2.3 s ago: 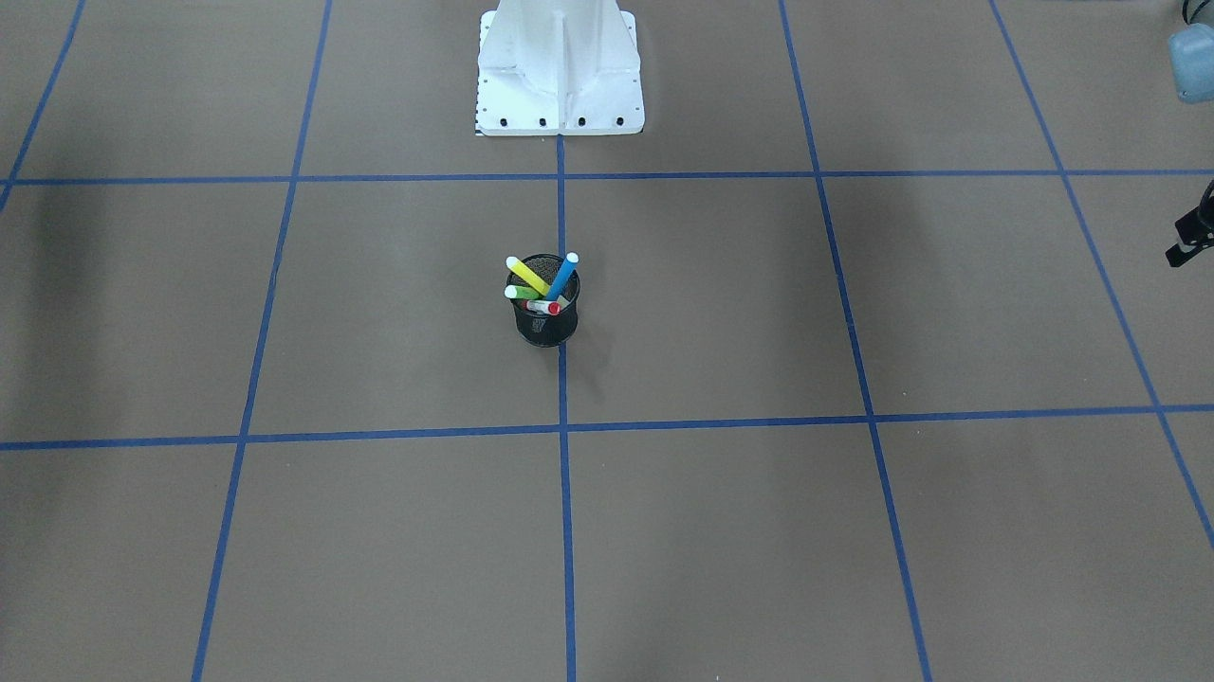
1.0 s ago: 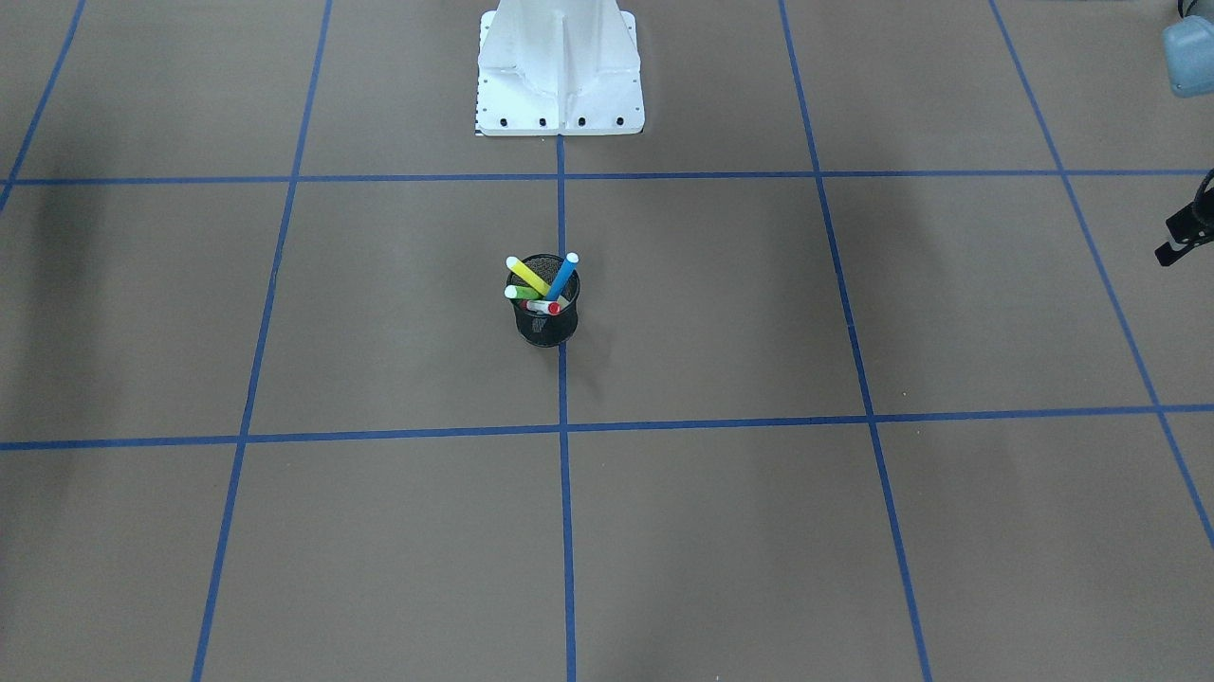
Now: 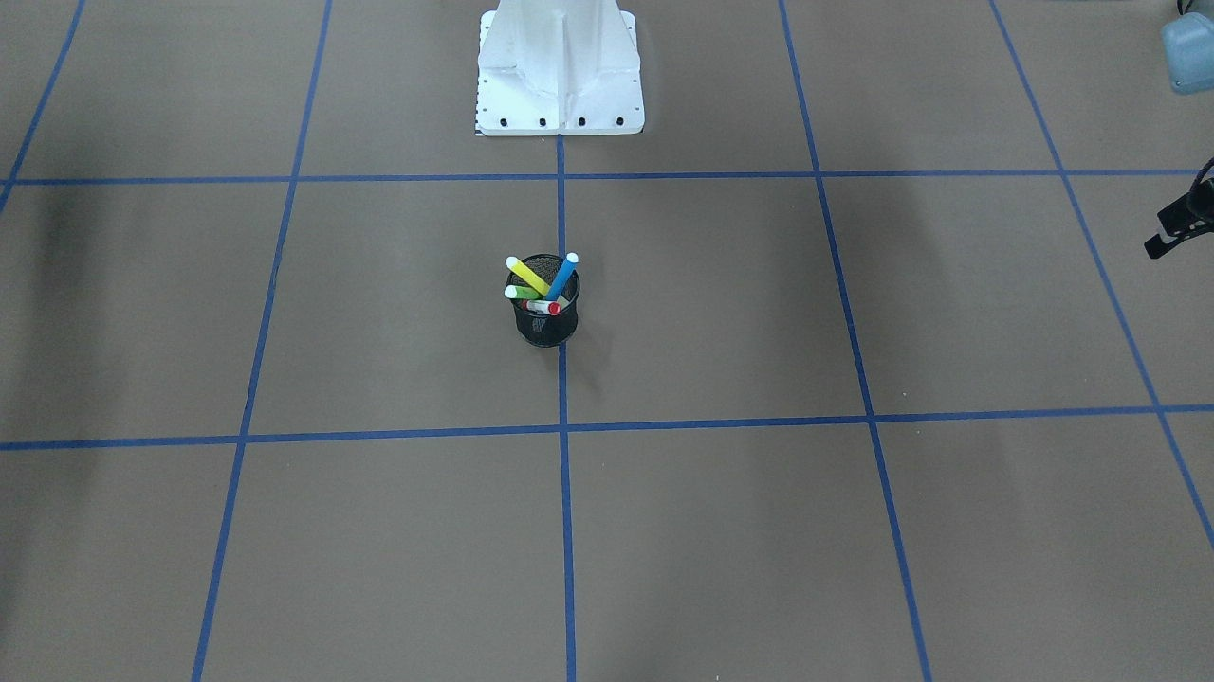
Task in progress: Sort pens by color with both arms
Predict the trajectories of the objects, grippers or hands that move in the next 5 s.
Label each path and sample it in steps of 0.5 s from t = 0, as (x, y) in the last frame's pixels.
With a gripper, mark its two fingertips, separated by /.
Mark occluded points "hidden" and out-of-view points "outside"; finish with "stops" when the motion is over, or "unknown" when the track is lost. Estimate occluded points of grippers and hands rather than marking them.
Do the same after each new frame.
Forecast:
blue pen: (558, 286) (558, 286) (558, 286) (558, 286) (558, 286) (558, 286) (556, 283) (552, 273) (548, 264) (516, 316) (464, 413)
robot's left gripper: outside/(1152, 253) (1210, 253)/(1144, 250) (1197, 244)/(1135, 241) stops
robot's right gripper: (18, 287)/outside (237, 304)/(168, 317) (451, 283)/(378, 287) (585, 265)/(515, 259) (593, 275)/(537, 263) (587, 273)/(539, 262) (587, 269)/(543, 259) (572, 265)/(559, 262) (557, 226)/(544, 223) (535, 190)/(520, 188) (418, 237)/(401, 235)

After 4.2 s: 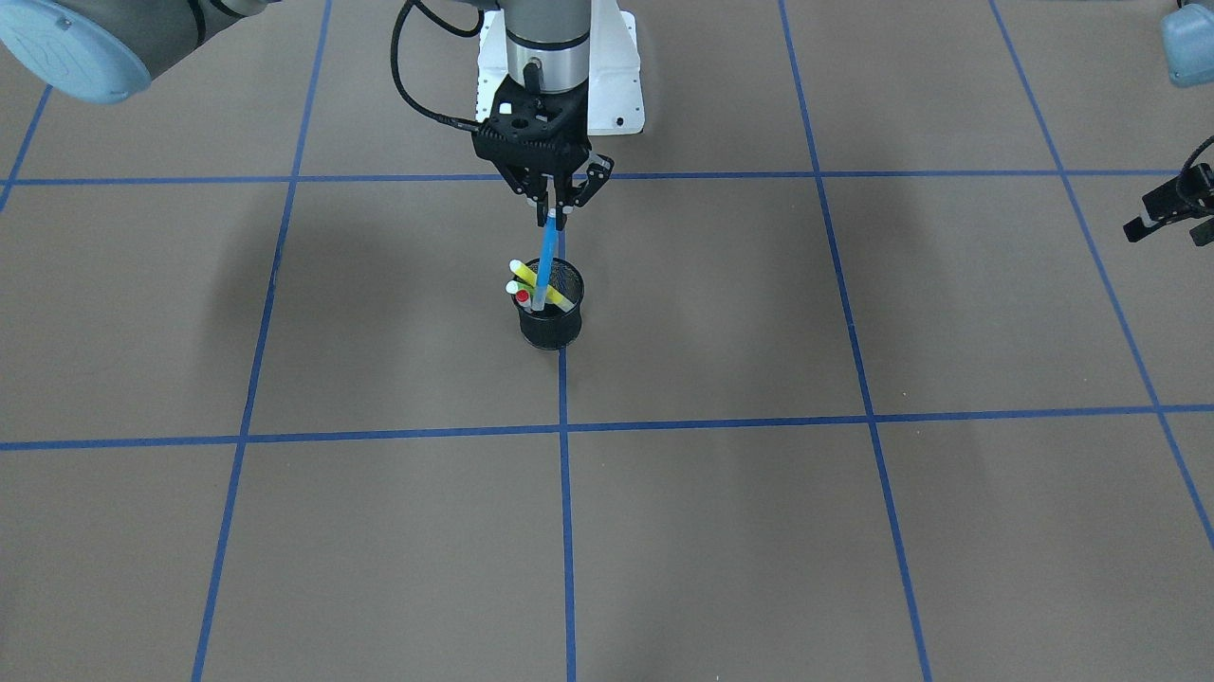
blue pen: (546, 260) (494, 357) (442, 455) (406, 526) (414, 532) (421, 538) stops
robot's left gripper: (1193, 240)/(1131, 235) (1193, 240)/(1131, 235) (1193, 240)/(1130, 234) (1193, 238)/(1129, 231) (1192, 237)/(1129, 230) (1192, 236)/(1128, 229) (1154, 250)/(1090, 246) (959, 280)/(894, 287) (764, 299)/(698, 319) (648, 312)/(580, 338) (601, 298)/(549, 317)
robot's right gripper: (554, 208)/(540, 206) (497, 195)/(481, 193) (385, 310)/(367, 309) (418, 506)/(402, 507) (434, 512)/(419, 514) (430, 498)/(415, 500) (450, 482)/(393, 491) (393, 462)/(314, 473) (295, 463)/(213, 473) (224, 450)/(144, 461) (216, 449)/(137, 459)

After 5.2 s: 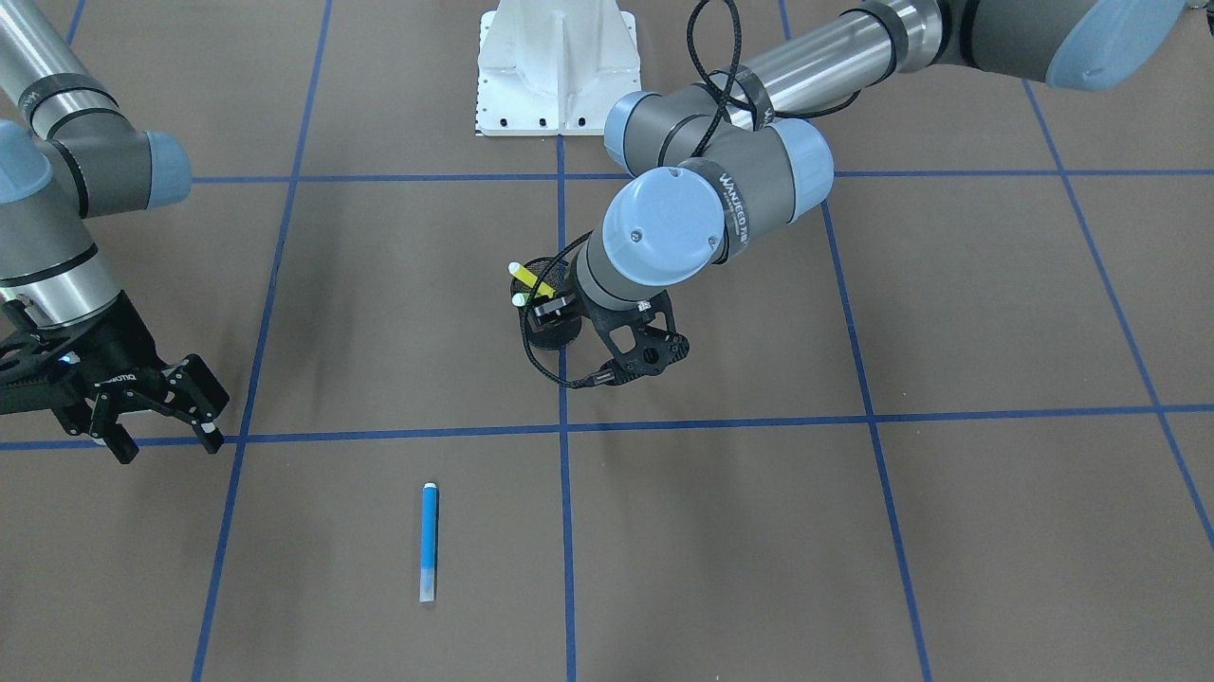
red and white marker: (552, 311) hidden hidden (558, 300) (580, 346) (581, 404) (546, 482) (516, 542) (509, 536) (502, 530) (499, 527)
green pen: (539, 301) (550, 284) (560, 269) hidden hidden (550, 299) stops
yellow pen: (541, 286) hidden hidden (550, 313) (544, 310) (541, 309) hidden hidden hidden hidden (541, 309)
robot's left gripper: (594, 296)/(546, 314) (586, 304)/(549, 316) (567, 309)/(555, 313) (593, 293)/(579, 296) (629, 334)/(613, 337) (590, 405)/(575, 409) (545, 491)/(532, 494) (525, 511)/(511, 515) (519, 472)/(443, 479) (626, 426)/(542, 432) (795, 399)/(722, 409)
robot's right gripper: (214, 451)/(134, 460) (207, 451)/(127, 460) (205, 450)/(124, 460) (205, 452)/(124, 463) (200, 458)/(117, 468) (176, 464)/(92, 471) (164, 461)/(80, 468) (162, 463)/(78, 469) (185, 457)/(103, 464) (352, 396)/(287, 403) (476, 339)/(413, 341)

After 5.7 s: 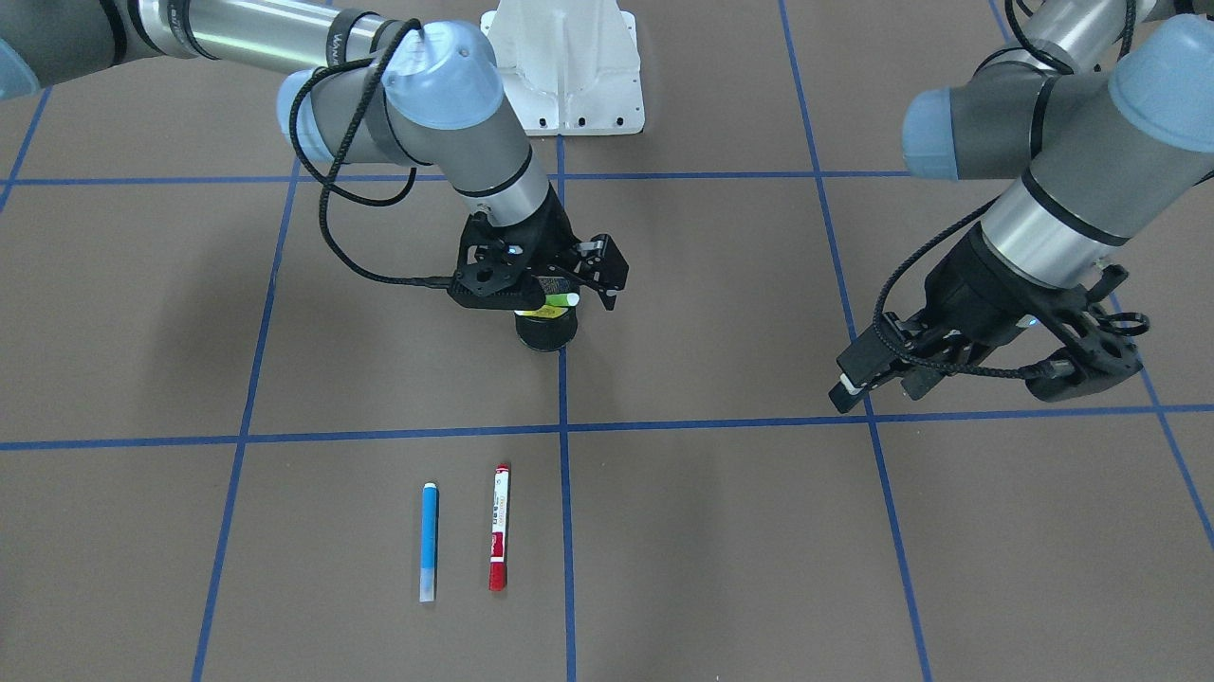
green pen: (550, 299) (550, 299) (550, 299) (550, 299) (550, 299) (550, 299) (550, 294) (552, 306) (563, 387) (573, 467) (590, 541)
robot's left gripper: (902, 395)/(835, 406) (929, 395)/(863, 406) (932, 394)/(867, 406) (934, 394)/(869, 406) (934, 393)/(869, 405) (933, 392)/(868, 404) (932, 390)/(867, 401) (933, 389)/(869, 400) (935, 390)/(871, 402) (941, 385)/(878, 397) (944, 369)/(882, 379)
robot's right gripper: (604, 303)/(534, 301) (617, 297)/(554, 308) (605, 289)/(554, 303) (596, 291)/(555, 302) (592, 294)/(555, 304) (584, 298)/(554, 307) (575, 301)/(561, 306) (575, 276)/(562, 280) (572, 279)/(555, 284) (565, 426)/(546, 431) (604, 536)/(585, 537)

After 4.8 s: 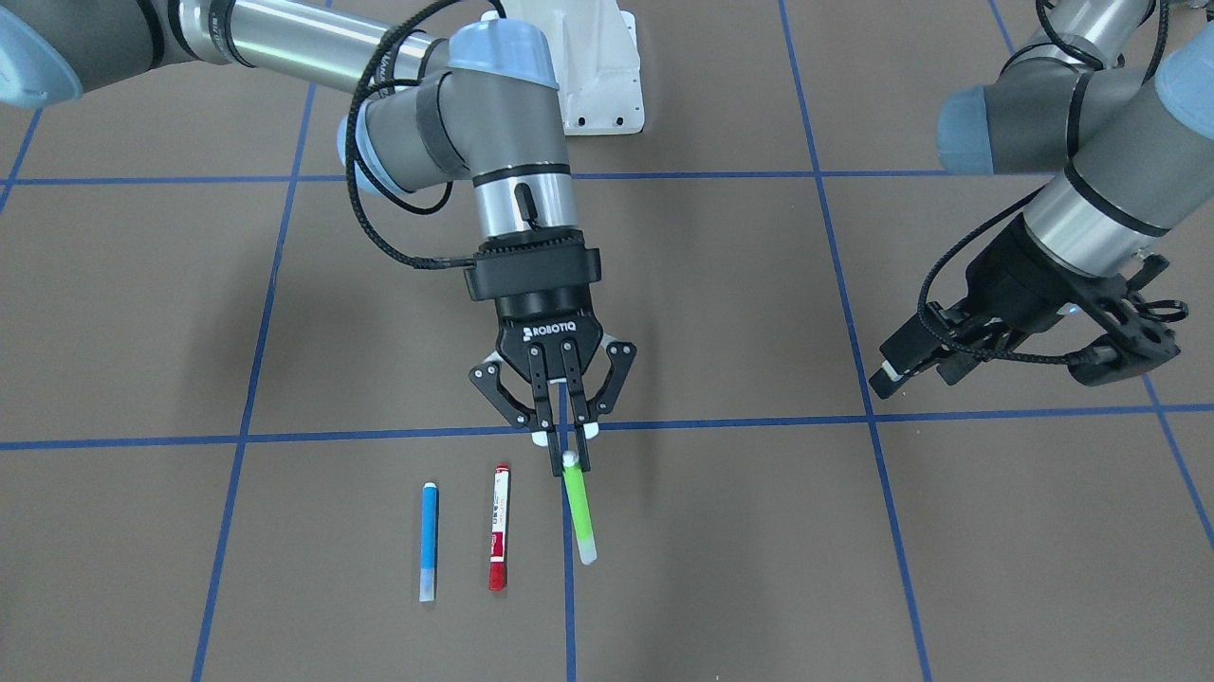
green pen: (579, 508) (603, 576) (607, 551) (598, 528) (587, 507) stops
robot's left gripper: (942, 376)/(879, 387) (947, 361)/(885, 371) (948, 357)/(886, 366) (946, 358)/(884, 367) (883, 345)/(827, 364) (722, 298)/(659, 328) (596, 282)/(535, 326) (550, 289)/(508, 348) (542, 276)/(503, 327) (544, 285)/(512, 317) (540, 294)/(519, 315)
robot's right gripper: (588, 495)/(568, 498) (617, 552)/(599, 553) (620, 527)/(605, 529) (619, 489)/(572, 499) (585, 417)/(508, 442) (411, 441)/(333, 462) (266, 450)/(196, 454) (228, 451)/(163, 446) stops

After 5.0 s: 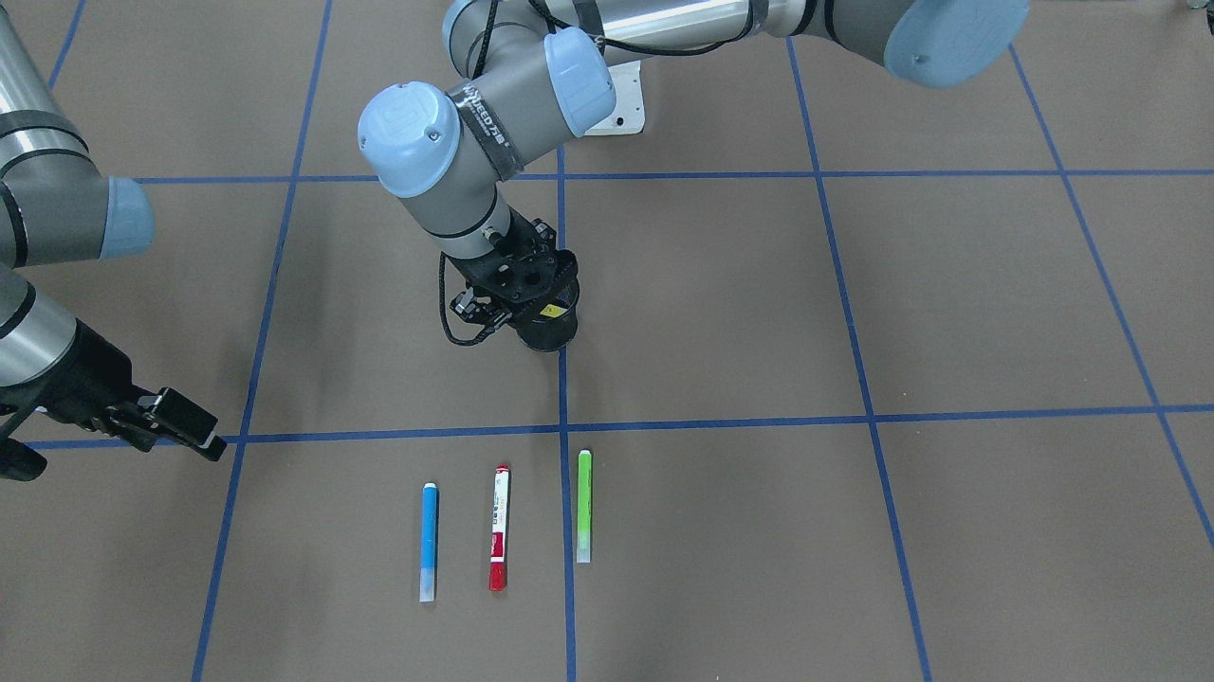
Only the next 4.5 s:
yellow pen: (541, 307) (539, 305) (532, 303) (525, 301) (518, 299) (559, 286) (604, 274) (642, 394) (660, 458) (675, 518)
robot's left gripper: (540, 294)/(519, 315) (538, 289)/(512, 314) (535, 286)/(511, 309) (527, 291)/(515, 301) (515, 283)/(504, 293) (523, 242)/(511, 251) (599, 232)/(583, 240) (655, 369)/(639, 371) (690, 483)/(675, 485) (675, 489)/(661, 491)
robot's right gripper: (221, 452)/(157, 445) (219, 454)/(156, 446) (218, 454)/(155, 446) (217, 455)/(154, 447) (218, 455)/(154, 447) (220, 456)/(157, 447) (228, 458)/(164, 451) (236, 460)/(169, 456) (245, 464)/(175, 461) (257, 465)/(186, 462)

